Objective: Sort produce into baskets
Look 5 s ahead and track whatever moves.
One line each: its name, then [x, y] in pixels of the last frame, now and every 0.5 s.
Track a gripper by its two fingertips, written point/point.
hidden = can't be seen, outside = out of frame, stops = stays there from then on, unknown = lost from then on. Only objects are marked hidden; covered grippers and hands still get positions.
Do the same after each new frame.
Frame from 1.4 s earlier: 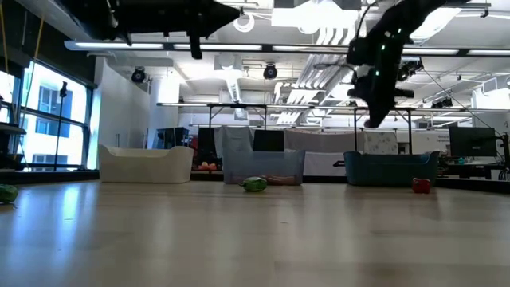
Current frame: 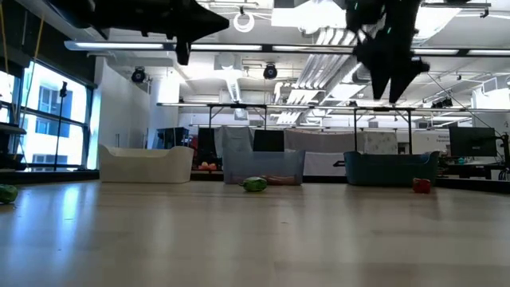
robot's left gripper: [230, 24]/[230, 24] [220, 37]/[220, 37] [219, 35]/[219, 35] [218, 38]/[218, 38] [219, 38]/[219, 38] [219, 40]/[219, 40] [218, 47]/[218, 47] [216, 54]/[216, 54] [204, 60]/[204, 60] [91, 63]/[91, 63] outside
robot's right gripper: [378, 103]/[392, 106] [478, 40]/[483, 57] outside outside outside [387, 115]/[388, 115] [390, 158]/[391, 158] [393, 163]/[405, 162] [369, 118]/[381, 123] [352, 99]/[364, 107] [350, 99]/[362, 105]

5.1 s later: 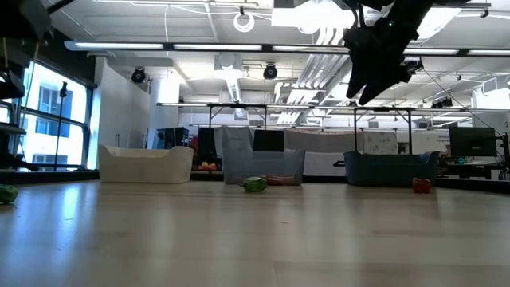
small orange-red produce: hidden hidden hidden hidden [201, 77] [273, 83] [325, 96] [356, 116] [356, 136] [358, 140] hidden
robot's left gripper: outside outside outside outside [96, 69]/[96, 68] [270, 85]/[271, 85] [333, 91]/[333, 91] [361, 118]/[362, 118] [355, 134]/[357, 131] [350, 138]/[356, 131] [350, 104]/[351, 103]
robot's right gripper: [349, 98]/[361, 105] [349, 99]/[360, 105] [349, 99]/[360, 105] [349, 99]/[360, 105] [349, 96]/[358, 101] [361, 76]/[367, 81] [368, 79]/[371, 81] stops

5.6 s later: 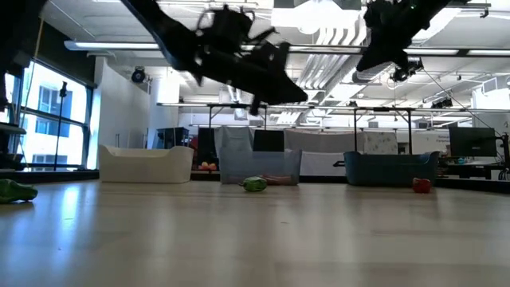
short green pepper: [254, 184] [254, 184] [254, 184] [252, 185] [258, 146] [343, 135] [369, 159] hidden hidden hidden hidden
robot's left gripper: [310, 98]/[310, 98] [233, 95]/[233, 95] [192, 81]/[192, 81] [167, 85]/[167, 85] [169, 94]/[169, 94] [176, 100]/[176, 100] [173, 102]/[173, 102] [173, 102]/[173, 102] [174, 101]/[174, 101] [183, 95]/[183, 95] [197, 107]/[197, 107]
robot's right gripper: [358, 71]/[358, 72] [301, 73]/[301, 79] [264, 149]/[262, 154] [255, 183]/[254, 183] [253, 159]/[254, 159] [357, 129]/[358, 129] [365, 164]/[366, 164] [347, 167]/[357, 169] [355, 129]/[370, 134] [388, 112]/[417, 120] [440, 137]/[481, 133]

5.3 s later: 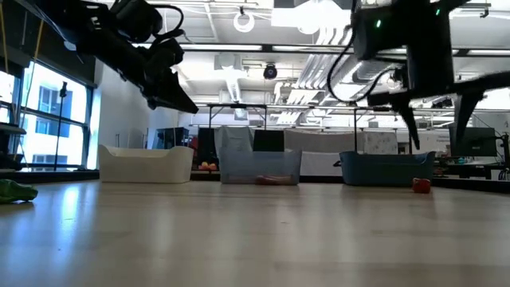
long green pepper: [14, 191] [14, 191] [14, 191] [14, 191] [14, 191] [13, 191] [11, 192] [8, 192] [16, 193] [64, 191] [93, 191]
red bell pepper: [422, 186] [419, 182] [417, 179] [382, 148] [380, 151] hidden hidden hidden hidden hidden hidden
robot's left gripper: [197, 112]/[197, 112] [196, 113]/[196, 113] [196, 114]/[196, 114] [208, 96]/[208, 96] [193, 116]/[193, 116] [148, 116]/[148, 116] [62, 124]/[60, 111] outside outside [137, 151]/[137, 151] [105, 166]/[96, 162]
robot's right gripper: [422, 148]/[457, 145] [415, 187]/[447, 188] [414, 183]/[421, 184] [375, 142]/[377, 142] [373, 153]/[381, 153] [359, 150]/[377, 150] [361, 151]/[376, 151] [355, 148]/[370, 148] [354, 145]/[368, 144] [349, 122]/[362, 124] [343, 113]/[353, 118]

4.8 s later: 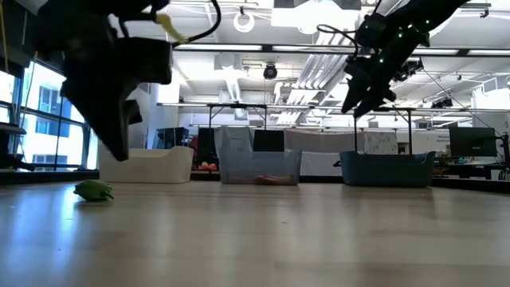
long green pepper: [93, 191] [93, 191] [97, 191] [97, 191] [101, 191] [146, 169] [254, 71] [269, 3] hidden hidden hidden
robot's left gripper: [124, 158]/[123, 156] [95, 178]/[71, 183] [74, 189]/[44, 188] [55, 197]/[55, 187] [76, 201]/[86, 194] [110, 192]/[110, 192] [263, 73]/[263, 73] [272, 4]/[272, 4] outside [277, 1]/outside [273, 31]/[272, 18]
robot's right gripper: [343, 113]/[354, 118] [341, 112]/[351, 117] [341, 112]/[350, 117] [341, 112]/[350, 117] [341, 112]/[350, 117] [337, 107]/[344, 113] [299, 19]/[298, 44] outside/[284, 10] outside outside [280, 12]/[280, 12]

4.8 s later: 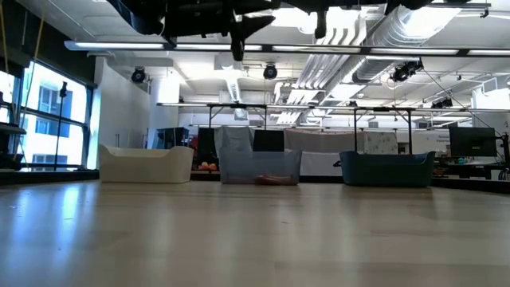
long green pepper: hidden [334, 58] [372, 138] hidden hidden hidden hidden hidden hidden hidden hidden
crimson red produce: hidden hidden hidden hidden hidden hidden hidden hidden hidden [379, 138] [365, 123]
robot's left gripper: [276, 15]/[275, 5] [269, 43]/[268, 33] [266, 51]/[266, 44] [267, 54]/[268, 48] [253, 73]/[253, 73] [230, 62]/[230, 62] [206, 50]/[206, 50] [166, 43]/[166, 43] [147, 70]/[147, 70] [147, 71]/[147, 71] [141, 86]/[141, 86]
robot's right gripper: outside [332, 93]/[332, 93] [378, 145]/[378, 145] [383, 157]/[393, 156] [359, 123]/[380, 128] [399, 106]/[433, 114] outside outside outside [389, 149]/[390, 150] [359, 120]/[359, 120]

